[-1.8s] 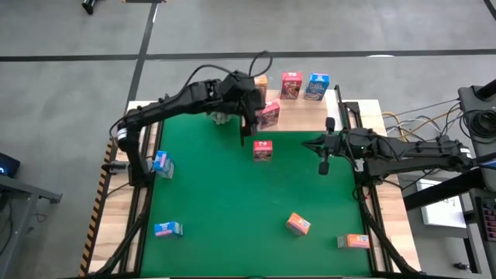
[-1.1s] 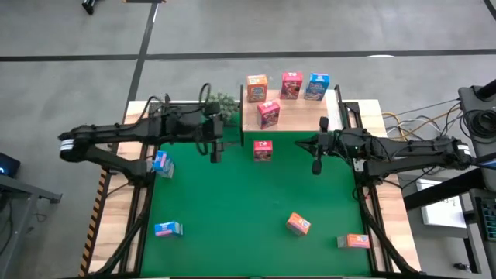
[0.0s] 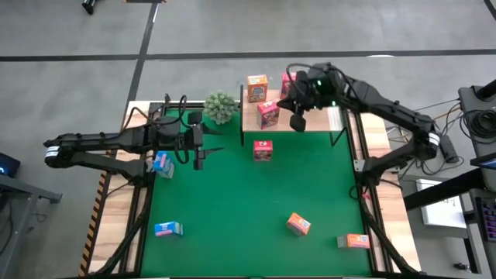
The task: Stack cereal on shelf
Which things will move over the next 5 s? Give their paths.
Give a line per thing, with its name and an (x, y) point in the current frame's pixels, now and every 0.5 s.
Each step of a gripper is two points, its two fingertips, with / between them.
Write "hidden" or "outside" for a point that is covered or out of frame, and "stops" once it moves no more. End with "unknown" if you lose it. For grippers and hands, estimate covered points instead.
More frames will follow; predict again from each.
pink cereal box: (268, 115) (268, 115) (268, 115) (268, 115) (268, 115) (268, 115) (268, 115) (281, 106) (289, 102) stops
robot's right gripper: (277, 104)/(277, 104) (273, 105)/(274, 97) (269, 109)/(269, 98) (270, 107)/(270, 94) (272, 109)/(271, 97) (272, 113)/(271, 101) (272, 112)/(271, 103) (282, 104)/(284, 95) (291, 99)/(294, 91) stops

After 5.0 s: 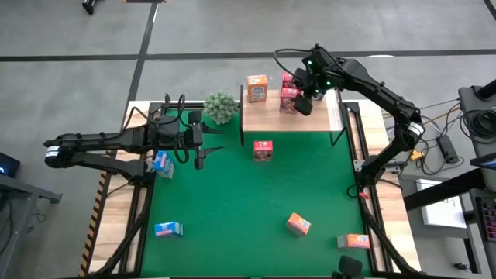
robot's left gripper: (223, 133)/(224, 146) (223, 133)/(224, 146) (224, 133)/(224, 146) (223, 134)/(224, 146) (223, 134)/(224, 146) (223, 134)/(224, 146) (223, 134)/(224, 146) (223, 134)/(224, 146) (223, 134)/(224, 146) (193, 132)/(198, 141) (169, 147)/(177, 153)
robot's right gripper: (292, 100)/(295, 91) (292, 100)/(295, 91) (292, 97)/(296, 86) (289, 112)/(290, 106) (296, 103)/(296, 103) (297, 101)/(297, 100) (297, 101)/(297, 100) (298, 101)/(298, 100) (294, 105)/(295, 104) (276, 130)/(276, 129) (278, 140)/(278, 139)

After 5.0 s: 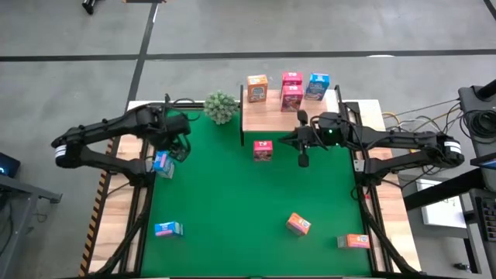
blue cereal box: (164, 164) (164, 164) (164, 164) (168, 163) (194, 147) (243, 116) (271, 108) (279, 110) stops
robot's left gripper: (169, 147)/(177, 153) (157, 153)/(167, 157) (158, 155)/(170, 160) (161, 156)/(168, 159) (190, 135)/(195, 139) (236, 101)/(239, 109) (265, 100)/(267, 108) (276, 100)/(278, 108) (277, 103)/(279, 113) (278, 101)/(280, 112) (279, 98)/(282, 110)
robot's right gripper: (278, 140)/(278, 139) (278, 140)/(278, 140) (278, 140)/(278, 140) (278, 140)/(278, 140) (287, 144)/(287, 144) (300, 154)/(300, 154) (306, 154)/(306, 153) stops

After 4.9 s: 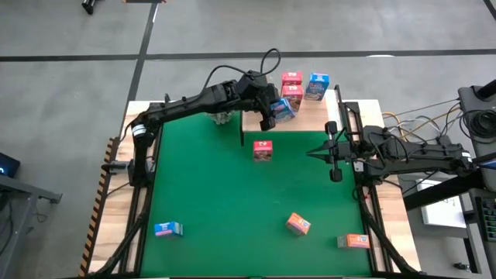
blue cereal box: (281, 111) (285, 110) (288, 109) (291, 109) (291, 109) (291, 109) (299, 109) (308, 110) (312, 109) stops
robot's left gripper: (279, 99)/(282, 110) (277, 95)/(280, 107) (269, 109)/(269, 121) (247, 113)/(248, 125) (238, 116)/(239, 129) (238, 117)/(239, 129) (238, 117)/(239, 130) (238, 117)/(239, 130) (238, 117)/(239, 130) (236, 120)/(237, 132) (235, 121)/(237, 134)
robot's right gripper: (306, 154)/(306, 153) (304, 143)/(304, 142) (298, 128)/(298, 127) (285, 120)/(286, 120) (289, 99)/(289, 99) (286, 97)/(286, 97) (290, 102)/(290, 102) (301, 107)/(301, 107) (309, 102)/(310, 102) (306, 116)/(306, 116) (311, 118)/(311, 118)

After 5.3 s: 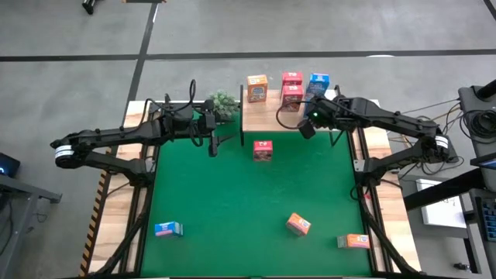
robot's right gripper: (312, 115)/(312, 115) (314, 116)/(314, 116) (310, 120)/(310, 120) (313, 117)/(314, 117) (304, 122)/(304, 121) (305, 109)/(305, 109) (307, 103)/(307, 102) (306, 107)/(306, 107) (318, 113)/(318, 113) (314, 107)/(314, 107) (312, 106)/(312, 106)

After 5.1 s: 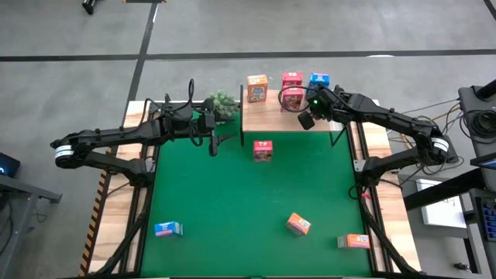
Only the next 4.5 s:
orange cereal box: (298, 225) (298, 225) (298, 225) (298, 225) (298, 225) (298, 225) (298, 225) (298, 225) (298, 225) (281, 211)
robot's left gripper: (236, 120)/(237, 133) (236, 120)/(237, 133) (234, 125)/(236, 137) (237, 139)/(237, 151) (237, 137)/(238, 150) (238, 145)/(237, 157) (238, 153)/(237, 166) stops
robot's right gripper: (313, 106)/(313, 106) (311, 109)/(311, 109) (298, 113)/(298, 113) (283, 148)/(283, 148) (293, 202)/(293, 202) (302, 226)/(303, 225) (297, 227)/(305, 217) (296, 231)/(304, 218) (298, 228)/(302, 222) (290, 221)/(294, 214)

